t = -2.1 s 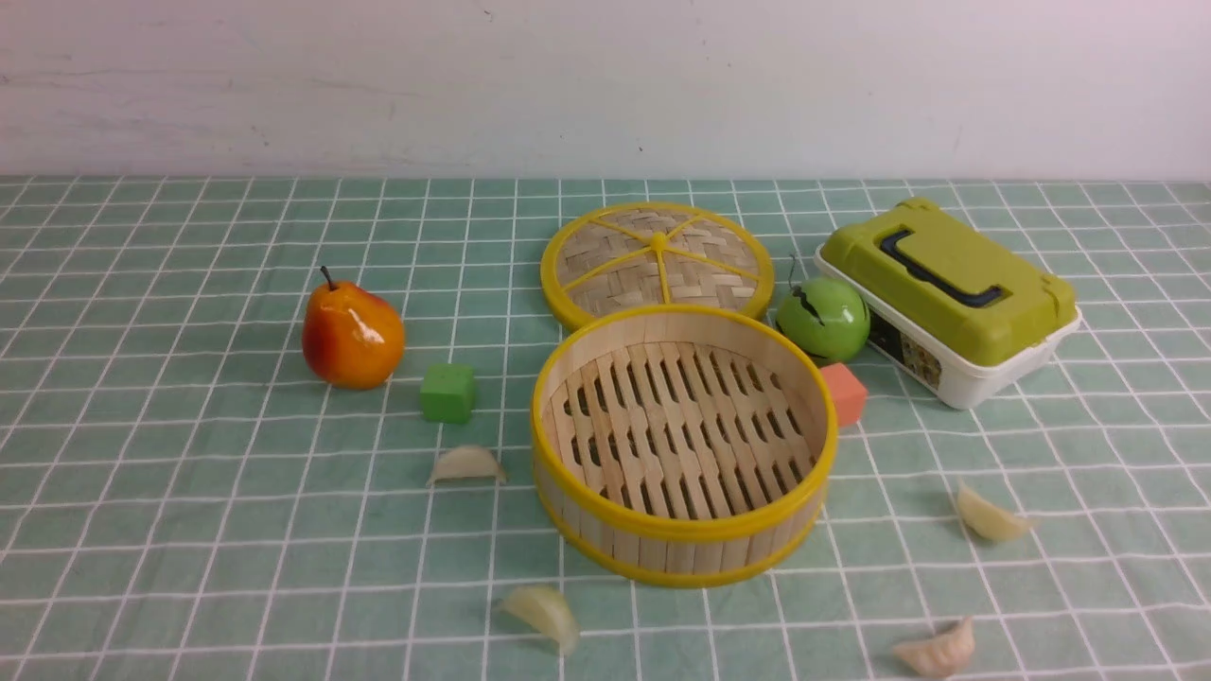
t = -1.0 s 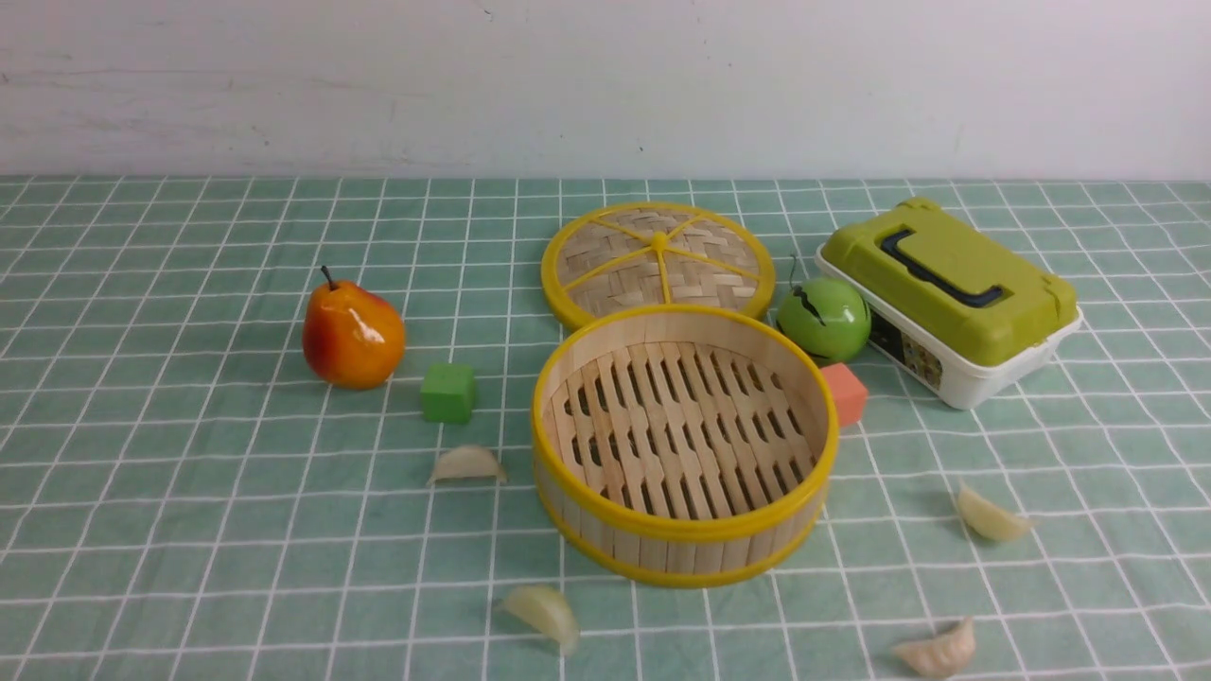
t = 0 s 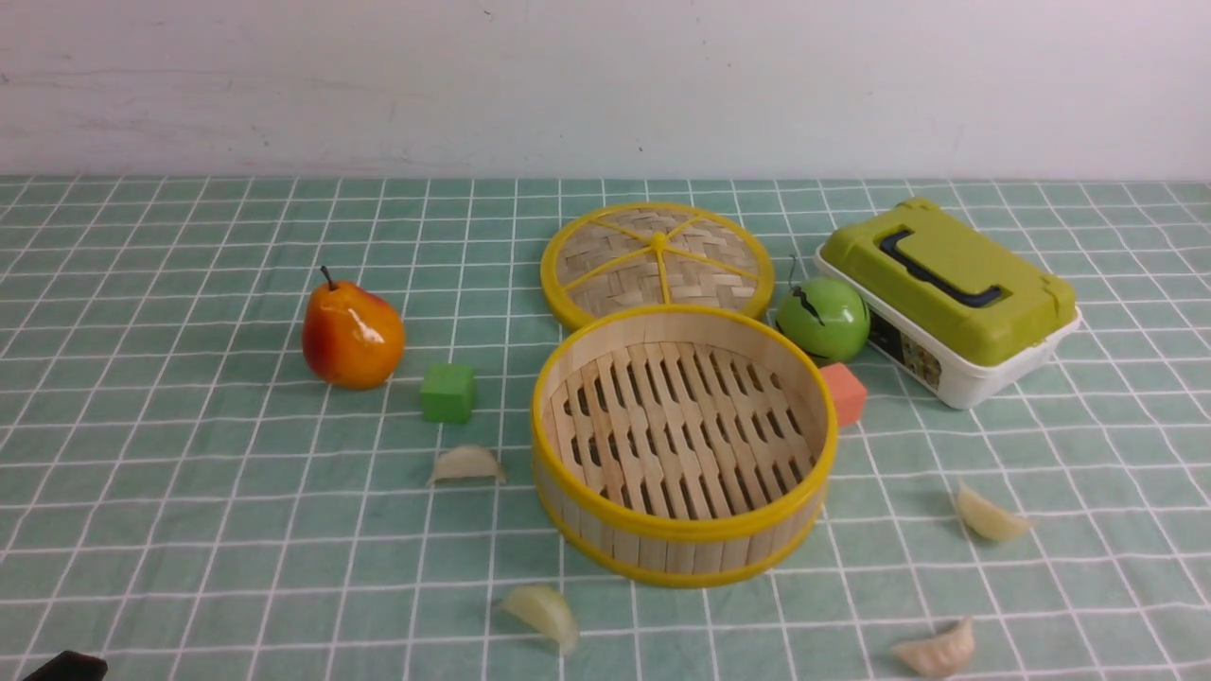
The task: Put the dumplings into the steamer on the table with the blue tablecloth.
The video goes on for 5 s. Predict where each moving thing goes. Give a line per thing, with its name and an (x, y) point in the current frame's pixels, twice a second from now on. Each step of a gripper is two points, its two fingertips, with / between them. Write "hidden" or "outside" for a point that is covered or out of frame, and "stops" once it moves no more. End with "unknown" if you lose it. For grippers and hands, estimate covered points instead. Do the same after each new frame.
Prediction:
white dumpling: (467, 465) (467, 465) (467, 465) (467, 465) (463, 471) (460, 484) (604, 367) (734, 384) (728, 406) (725, 420) (725, 420)
robot's left gripper: outside/(82, 674) (55, 560)/(71, 553) (201, 502)/(201, 502) (373, 414)/(414, 442) (461, 421)/(494, 472) (480, 453)/(498, 476) (614, 339)/(649, 350) (733, 367)/(767, 370) (684, 364)/(764, 375) (559, 205)/(660, 226) (449, 561)/(540, 566)
robot's right gripper: outside outside (1094, 513)/(1094, 513) (1035, 579)/(1036, 578) (1035, 576)/(1037, 574) (1038, 601)/(1041, 597) (1029, 599)/(1034, 593) outside (1121, 679)/(1128, 666) (1113, 593)/(1123, 579) (1111, 580)/(1122, 565)

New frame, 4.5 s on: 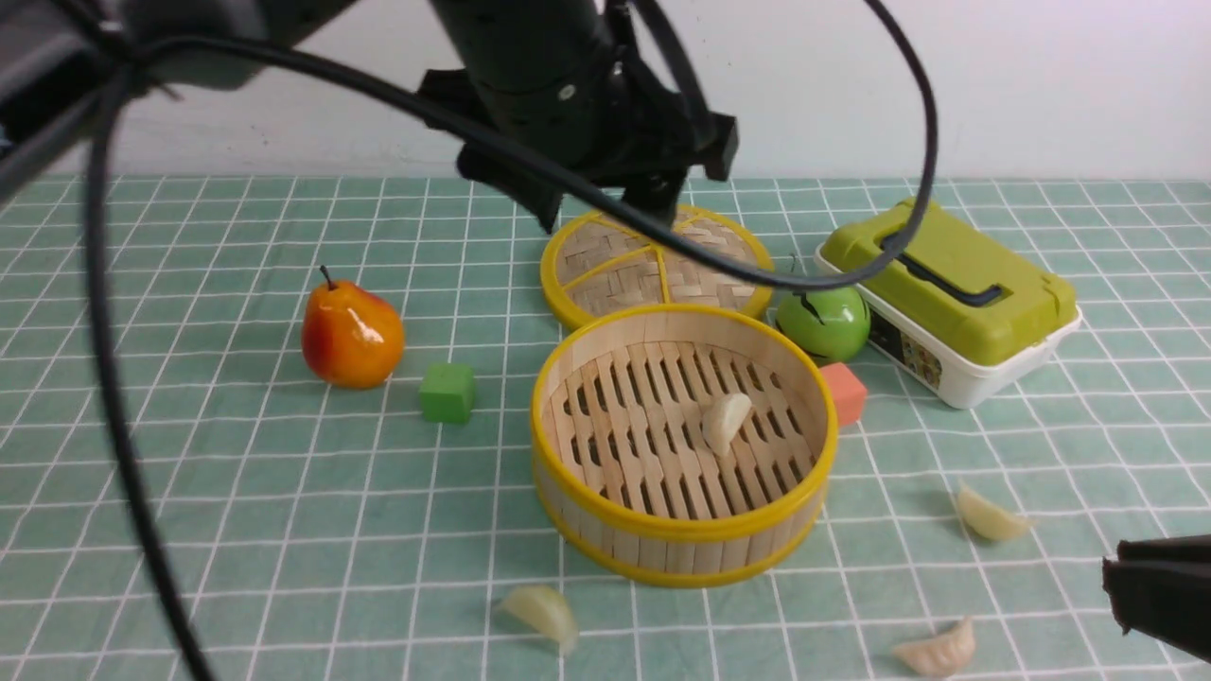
pale green dumpling: (541, 613) (541, 613) (541, 613) (542, 562) (555, 448) (627, 418) (653, 420) stops
pale yellow dumpling: (990, 516) (990, 516) (990, 516) (990, 516) (990, 516) (990, 516) (990, 516) (990, 516) (990, 516) (1012, 527) (762, 448)
robot's left gripper: (559, 205)/(660, 226) (449, 561)/(540, 566) (521, 630)/(598, 624) (524, 609)/(561, 606) (546, 406)/(587, 409) (629, 406)/(662, 413) (612, 385)/(681, 400) (536, 65)/(564, 69) (317, 363)/(317, 363) (110, 606)/(110, 606) outside
robot's right gripper: (1113, 593)/(1123, 579) (1111, 580)/(1122, 565) (1110, 606)/(1122, 588) (1110, 615)/(1123, 595) (1110, 594)/(1124, 574) (1111, 636)/(1124, 613) (1165, 630)/(1186, 615) (1037, 556)/(1082, 535) (946, 499)/(1013, 469) (987, 529)/(1019, 515) (758, 414)/(787, 401)

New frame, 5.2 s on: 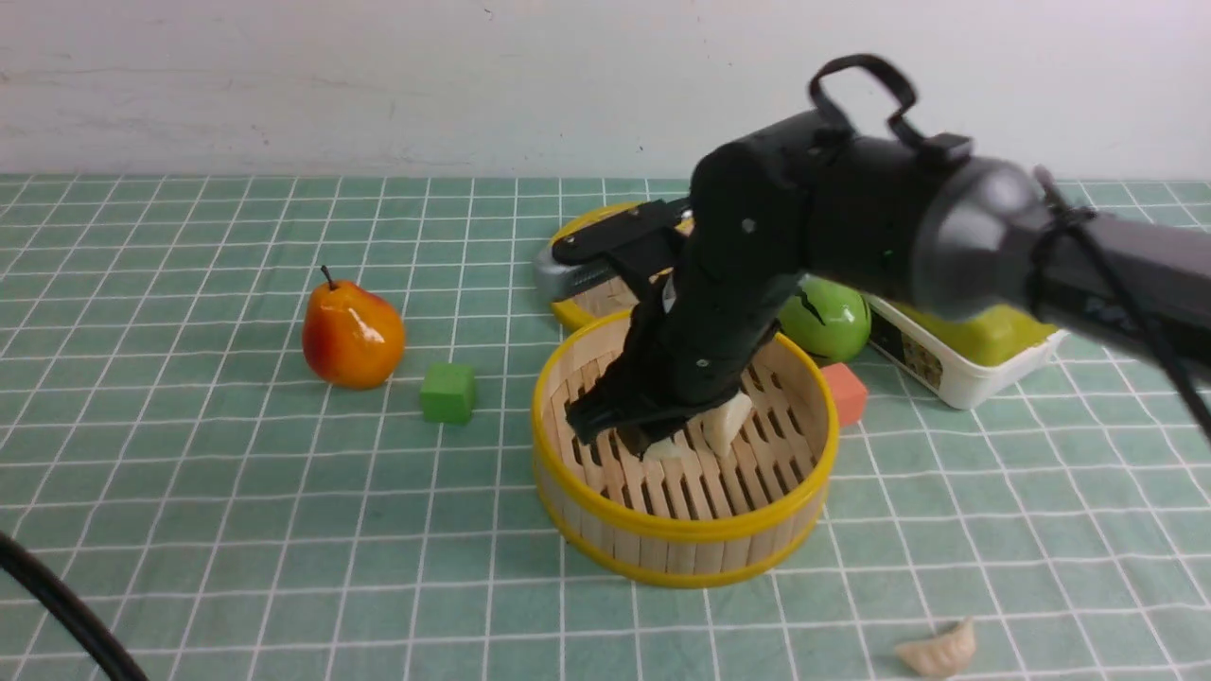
pale yellow dumpling: (657, 445) (640, 471) (619, 463) (622, 463) (626, 463) (630, 463) (623, 468) stops
pinkish dumpling: (937, 651) (937, 651) (937, 651) (909, 607) (881, 562) (853, 518) (740, 494) (692, 482) stops
robot's right gripper: (633, 437)/(660, 421) (621, 485)/(673, 456) (775, 482)/(843, 437) (924, 678)/(960, 611) (926, 661)/(935, 607) (816, 525)/(832, 506) (666, 463)/(686, 455) (667, 435)/(713, 414) (818, 337)/(819, 337) (1012, 339)/(1013, 338) (1058, 350)/(1059, 350)

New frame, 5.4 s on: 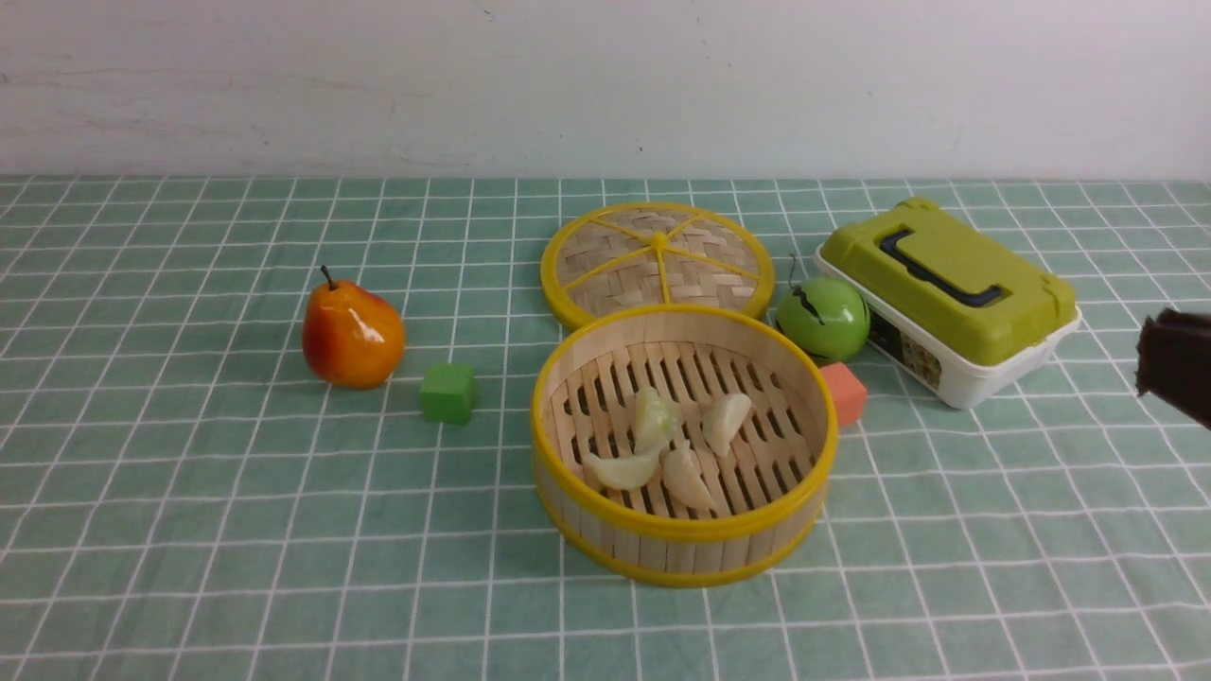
robot's left gripper: outside outside outside outside outside (79, 633)/(92, 639) outside outside stops
robot's right gripper: (1151, 341)/(1152, 340) outside outside outside outside outside outside outside stops

